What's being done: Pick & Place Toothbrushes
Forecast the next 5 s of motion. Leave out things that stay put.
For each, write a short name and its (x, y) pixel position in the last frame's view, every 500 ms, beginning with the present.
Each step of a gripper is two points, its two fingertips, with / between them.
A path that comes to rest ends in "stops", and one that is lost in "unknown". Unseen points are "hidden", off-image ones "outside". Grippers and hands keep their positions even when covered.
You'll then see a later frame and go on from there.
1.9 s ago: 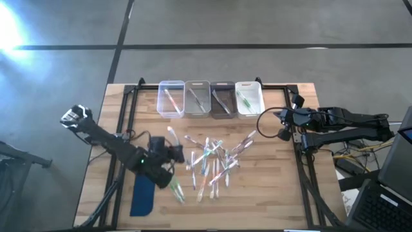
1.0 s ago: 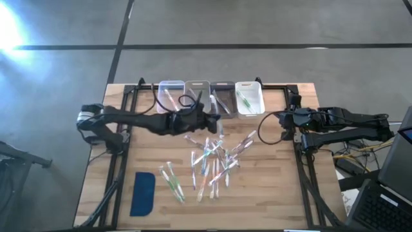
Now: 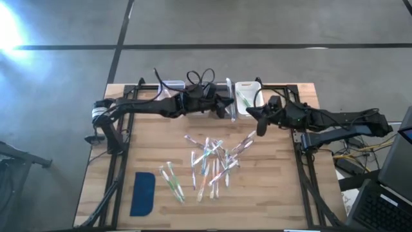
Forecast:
blue wrapped toothbrush: (231, 100) (236, 99) (237, 100) (238, 101) (239, 98) (241, 96) (239, 94) (234, 90) (226, 85) (224, 89) (223, 92)
robot's left gripper: (233, 99)/(234, 99) (238, 100)/(239, 101) (241, 101)/(241, 102) (241, 102)/(241, 103) (241, 101)/(241, 103) (233, 94)/(234, 104) (212, 80)/(216, 88) (198, 71)/(204, 78) (196, 71)/(203, 78) (192, 72)/(198, 79) (190, 72)/(197, 80)
robot's right gripper: (247, 108)/(247, 108) (242, 112)/(243, 109) (238, 112)/(241, 108) (236, 110)/(238, 108) (238, 109)/(238, 108) (239, 107)/(240, 107) (239, 104)/(240, 104) (234, 102)/(234, 101) (230, 96)/(231, 96) (227, 98)/(228, 98) (226, 100)/(226, 100)

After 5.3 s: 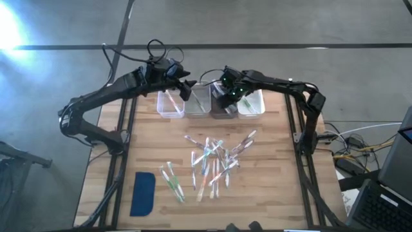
robot's left gripper: (189, 73)/(196, 81) (189, 74)/(196, 82) (189, 75)/(195, 82) (189, 75)/(195, 82) (189, 75)/(195, 82) (189, 75)/(195, 82) (189, 75)/(195, 82) (189, 75)/(195, 82) (189, 75)/(195, 82) (189, 75)/(195, 83) (188, 84)/(194, 90)
robot's right gripper: (226, 102)/(226, 102) (225, 109)/(225, 108) (224, 110)/(225, 110) (223, 109)/(226, 107) (224, 96)/(229, 93) (241, 90)/(244, 87) (261, 102)/(261, 101) (270, 115)/(271, 113) (275, 117)/(276, 114) stops

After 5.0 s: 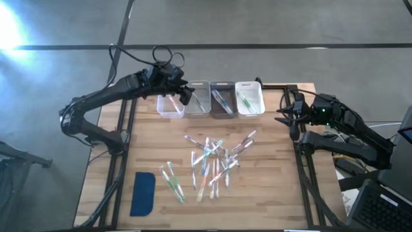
purple wrapped toothbrush: (194, 170) (194, 170) (194, 170) (194, 170) (194, 170) (194, 170) (194, 170) (193, 163) (192, 154) (196, 131) (220, 104)
robot's left gripper: (188, 84)/(194, 90) (189, 110)/(197, 115) (194, 153)/(203, 155) (189, 176)/(198, 176) (189, 170)/(198, 171) (188, 172)/(197, 173) (190, 172)/(197, 172) (191, 173)/(193, 173) (184, 165)/(185, 165) (197, 133)/(198, 133) (229, 107)/(229, 107)

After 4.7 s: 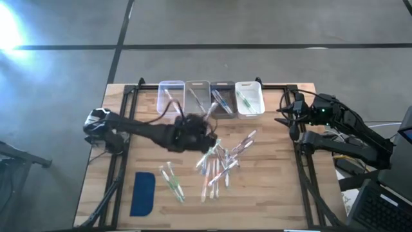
purple wrapped toothbrush: (204, 121) (231, 92) (226, 78) (221, 63) (213, 63) (203, 72) (193, 81) (196, 84) (197, 92) (197, 95) (197, 96)
robot's left gripper: (207, 122)/(208, 122) (232, 94)/(232, 95) (231, 80)/(232, 80) (226, 61)/(227, 62) (209, 64)/(209, 64) (196, 84)/(196, 84) (192, 88)/(192, 88) (197, 86)/(197, 85) (199, 96)/(199, 96) (195, 96)/(196, 95) (195, 99)/(196, 99)

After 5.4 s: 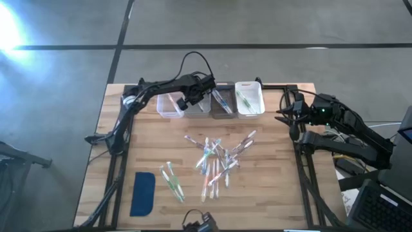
robot's left gripper: (195, 100)/(196, 100) (196, 99)/(198, 98) (195, 100)/(200, 98) (196, 98)/(201, 96) (202, 92)/(207, 90) (207, 89)/(212, 88) (216, 113)/(222, 113) (220, 130)/(225, 133) (213, 146)/(212, 154) (187, 152)/(181, 154) (204, 162)/(198, 164)

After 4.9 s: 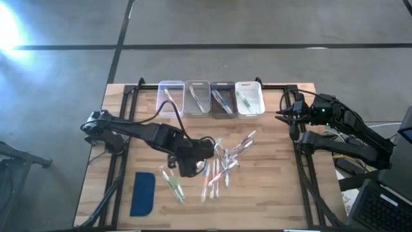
robot's left gripper: (203, 160)/(197, 162) (206, 167)/(202, 168) (211, 174)/(208, 175) (212, 175)/(207, 177) (208, 177)/(202, 177) (211, 178)/(205, 179) (210, 180)/(205, 180) (204, 178)/(199, 179) (210, 181)/(206, 182) (209, 182)/(204, 182) (205, 184)/(202, 184)

